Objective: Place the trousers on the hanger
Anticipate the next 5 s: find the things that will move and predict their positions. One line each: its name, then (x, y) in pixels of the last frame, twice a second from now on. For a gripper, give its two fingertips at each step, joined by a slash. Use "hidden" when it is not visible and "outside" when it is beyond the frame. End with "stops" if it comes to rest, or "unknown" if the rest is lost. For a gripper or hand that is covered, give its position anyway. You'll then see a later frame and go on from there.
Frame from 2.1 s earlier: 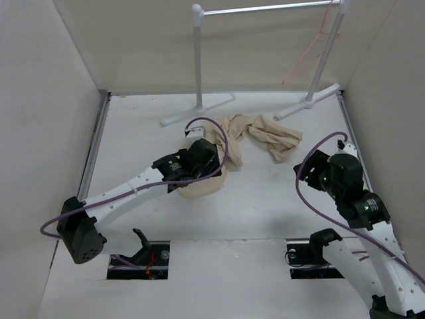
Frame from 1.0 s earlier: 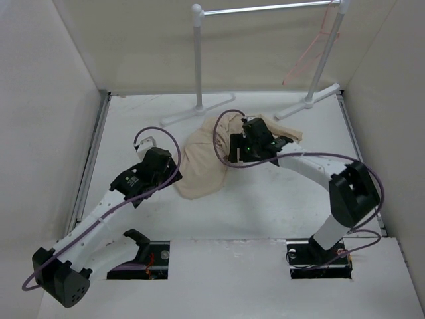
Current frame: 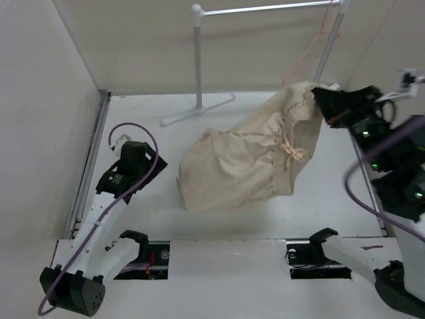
beige trousers: (251, 156) (246, 189) (227, 180) (191, 128) (189, 184) (189, 185) (189, 185) (189, 185) (181, 168) (181, 174) (188, 183)
robot's left gripper: (150, 176)/(165, 163) (179, 189)/(198, 181) (168, 168)/(170, 167) (93, 113)/(94, 110) (138, 169)/(145, 162) (139, 169)/(152, 158) (191, 139)/(211, 136) (221, 131)/(229, 131) (159, 93)/(161, 92) (166, 94)/(168, 93) (132, 118)/(148, 111)
robot's right gripper: (314, 85)/(314, 85) (313, 148)/(313, 148) (283, 134)/(283, 134) (296, 94)/(296, 94) (299, 154)/(307, 165) (262, 215)/(275, 220) (255, 213)/(257, 214) (263, 207)/(263, 207) (268, 200)/(268, 200) (282, 195)/(282, 195) (285, 197)/(297, 206)

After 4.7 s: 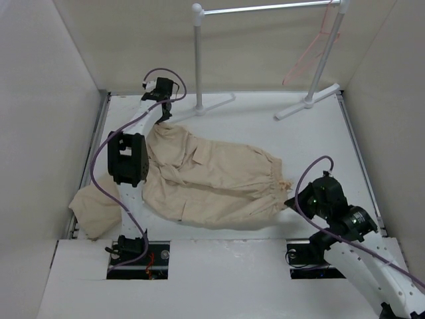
beige trousers: (187, 182) (189, 183) (191, 183) (200, 180) (208, 177) (208, 177) (208, 177) (208, 177) (208, 177) (207, 175) (205, 170)
robot's left gripper: (157, 121)/(159, 120) (132, 121)/(149, 113) (161, 140)/(176, 135) (167, 155)/(180, 153) (186, 156)/(200, 155) (185, 152)/(186, 152) (89, 135)/(94, 126) (158, 169)/(168, 159) (157, 163)/(164, 152) (139, 130)/(139, 128) (128, 94)/(128, 92)
robot's right gripper: (286, 202)/(286, 202) (285, 179)/(290, 182) (277, 165)/(282, 169) (294, 158)/(294, 158) (299, 146)/(304, 152) (280, 168)/(288, 175) (277, 171)/(287, 180) (274, 170)/(285, 179) (264, 176)/(275, 183) (265, 182)/(276, 189) (269, 177)/(280, 186)

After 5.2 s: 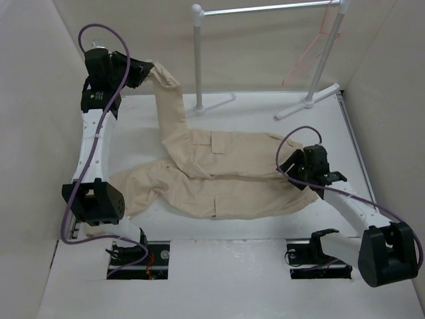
beige trousers: (205, 167) (205, 173) (205, 173) (231, 165) (230, 168) (230, 169) (229, 168) (228, 163) stops
robot's left gripper: (149, 66)/(150, 64) (121, 113)/(121, 111) (121, 110)/(121, 108) (133, 111)/(133, 109) (121, 158)/(122, 156) (107, 161)/(116, 147) (125, 136)/(126, 134) (107, 117)/(113, 102) (133, 146)/(139, 134) (138, 143)/(140, 131) (132, 135)/(132, 133)
robot's right gripper: (278, 168)/(289, 178) (298, 136)/(306, 145) (303, 145)/(303, 145) (342, 119)/(344, 124) (316, 125)/(320, 136) (276, 135)/(280, 141) (241, 174)/(251, 179) (251, 184)/(262, 189) (254, 187)/(258, 189) (255, 188)/(263, 192) (258, 188)/(267, 193)

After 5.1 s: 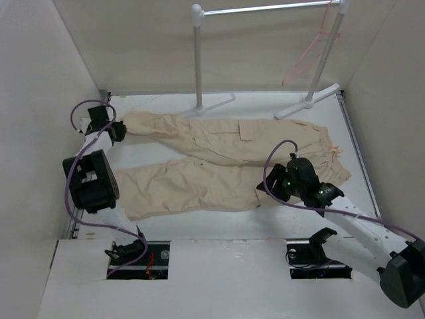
robot's left gripper: (124, 130)/(125, 129) (112, 173)/(112, 168) (106, 153)/(112, 138) (118, 142)/(127, 132) (116, 132)/(117, 131) (116, 144)/(127, 134) (117, 143)/(125, 136) (117, 126)/(118, 125) (103, 149)/(116, 138) (112, 209)/(114, 202) (124, 227)/(124, 213)
robot's right gripper: (257, 187)/(266, 192) (253, 183)/(264, 188) (257, 180)/(259, 181) (254, 179)/(260, 182) (257, 175)/(266, 180) (255, 173)/(266, 180) (250, 176)/(261, 181) (251, 172)/(262, 178) (252, 167)/(263, 173) (256, 187)/(258, 188) (258, 188)/(267, 191)

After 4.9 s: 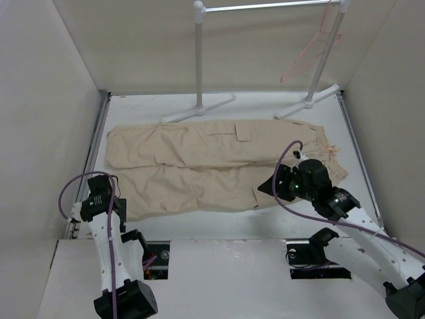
beige trousers: (221, 166) (221, 166) (221, 166) (221, 166) (221, 166) (221, 166) (221, 166) (219, 164) (218, 157) (220, 145) (219, 144)
robot's left gripper: (122, 226)/(123, 212) (129, 229)/(129, 223) (117, 202)/(117, 201) (125, 199)/(126, 196) (128, 210)/(131, 199) (128, 226)/(132, 212) (128, 216)/(129, 210) (121, 201)/(121, 199) (97, 173)/(98, 171) (107, 117)/(107, 116) (103, 130)/(117, 120)
robot's right gripper: (258, 188)/(267, 191) (258, 185)/(268, 189) (299, 176)/(303, 180) (327, 188)/(334, 200) (325, 189)/(325, 189) (322, 184)/(322, 184) (318, 182)/(318, 182) (321, 181)/(321, 181) (324, 169)/(324, 169) (318, 121)/(318, 121) (311, 111)/(316, 120)

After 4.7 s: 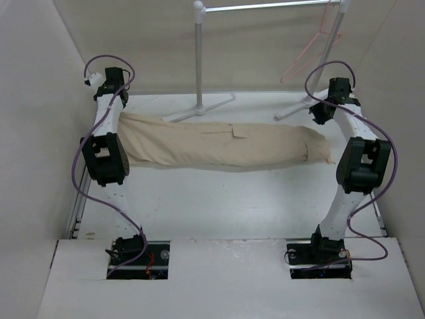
beige trousers: (220, 144) (219, 145) (217, 145) (217, 145) (216, 145) (215, 146) (214, 147) (214, 147) (217, 150) (220, 157) (220, 162)
robot's left gripper: (111, 114)/(114, 111) (91, 149)/(101, 137) (113, 155)/(117, 143) (108, 142)/(110, 134) (110, 139)/(110, 138) (91, 130)/(92, 128) (92, 157)/(99, 147) (138, 135)/(149, 124) (121, 164)/(129, 152) (111, 175)/(119, 164) (122, 161)/(133, 149)
robot's right gripper: (312, 114)/(315, 119) (307, 120)/(308, 120) (276, 155)/(278, 157) (273, 166)/(276, 168) (279, 161)/(287, 169) (280, 162)/(290, 172) (286, 155)/(297, 167) (313, 156)/(320, 171) (320, 157)/(320, 157) (333, 175)/(333, 175) (337, 167)/(342, 186)

